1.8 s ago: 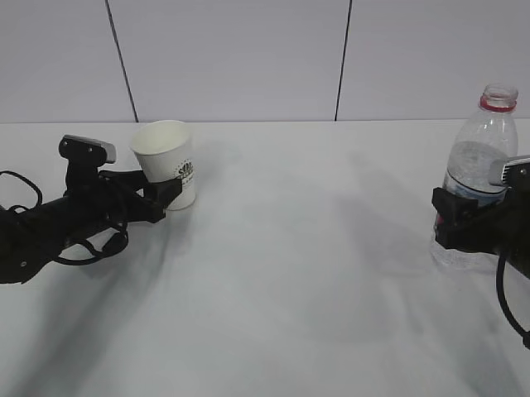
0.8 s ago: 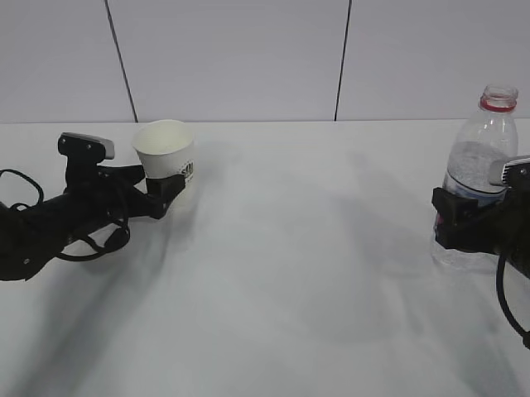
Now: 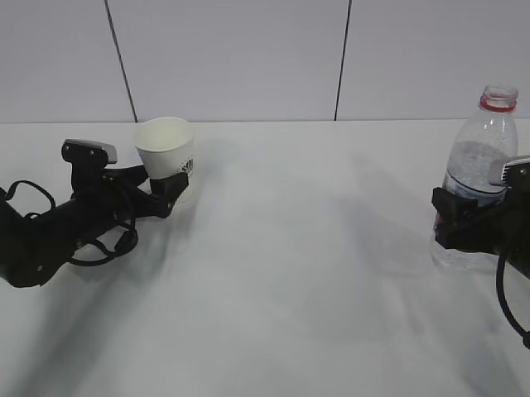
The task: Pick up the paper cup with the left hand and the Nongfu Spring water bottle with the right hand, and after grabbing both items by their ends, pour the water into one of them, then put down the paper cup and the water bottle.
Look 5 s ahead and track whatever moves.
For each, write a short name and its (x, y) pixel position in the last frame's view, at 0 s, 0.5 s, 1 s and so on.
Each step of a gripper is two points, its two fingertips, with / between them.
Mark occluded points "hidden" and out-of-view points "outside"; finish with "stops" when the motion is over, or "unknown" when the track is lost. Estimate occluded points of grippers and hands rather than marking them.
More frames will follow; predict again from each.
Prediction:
white paper cup: (168, 160) (167, 158) (166, 156) (166, 156) (167, 151) (165, 151) (163, 152) (162, 153) (161, 148) (164, 147) (169, 148)
robot's left gripper: (149, 173)/(183, 179) (149, 175)/(184, 181) (152, 169)/(187, 176) (154, 172)/(188, 180) (153, 162)/(188, 169) (157, 172)/(190, 180) (156, 167)/(189, 174) (157, 165)/(187, 170) (159, 154)/(187, 159) (165, 156)/(192, 163) (168, 158)/(195, 166)

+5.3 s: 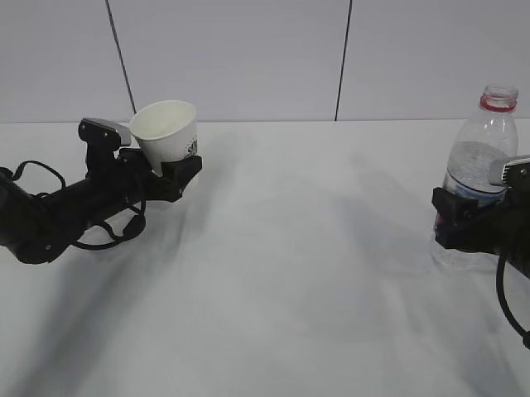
white paper cup: (168, 144) (190, 141) (224, 150) (272, 174) (309, 197) (325, 210) (337, 220) (349, 229) (363, 236) (375, 242) (383, 246)
clear plastic water bottle: (475, 181) (475, 181) (474, 182) (470, 185) (477, 208) (488, 207) (500, 195) (510, 188) (518, 189) (524, 190) (523, 191)
robot's left gripper: (170, 154)/(196, 162) (189, 147)/(213, 159) (227, 157)/(249, 175) (276, 181)/(296, 204) (314, 204)/(334, 231) (326, 215)/(345, 244) (344, 232)/(363, 265) (349, 225)/(367, 259) (351, 228)/(368, 263) (377, 258)/(397, 298) (377, 253)/(398, 291)
robot's right gripper: (439, 196)/(475, 190) (439, 196)/(475, 190) (437, 196)/(473, 190) (435, 199)/(471, 192) (438, 231)/(474, 224) (452, 206)/(490, 198) (462, 199)/(501, 192) (473, 203)/(513, 196) (485, 199)/(527, 192) (485, 210)/(527, 199) (485, 213)/(526, 196)

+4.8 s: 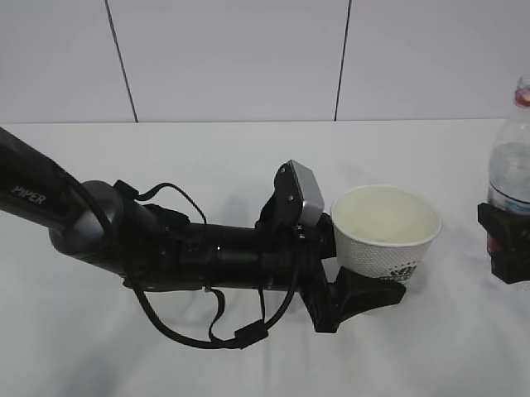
clear plastic water bottle: (524, 190) (522, 193) (527, 193) (528, 191) (528, 190) (528, 186) (528, 185) (528, 181) (528, 179) (528, 173) (528, 171)
robot's right gripper: (485, 212)/(527, 197) (485, 216)/(526, 193) (495, 209)/outside (497, 206)/outside (497, 204)/outside (499, 196)/outside (503, 197)/outside (508, 190)/outside (511, 185)/outside (515, 178)/outside (517, 174)/outside

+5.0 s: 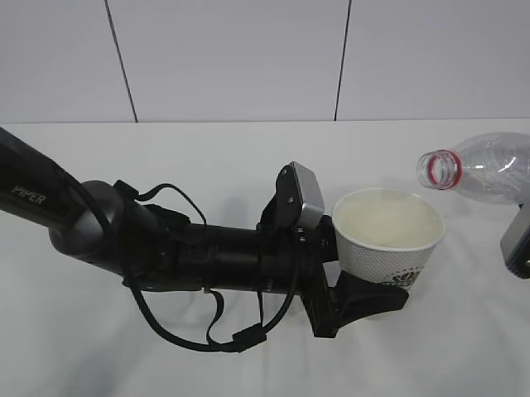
robot's right gripper: (517, 174)/outside (518, 174)/outside (520, 171)/outside (524, 166)/outside stops

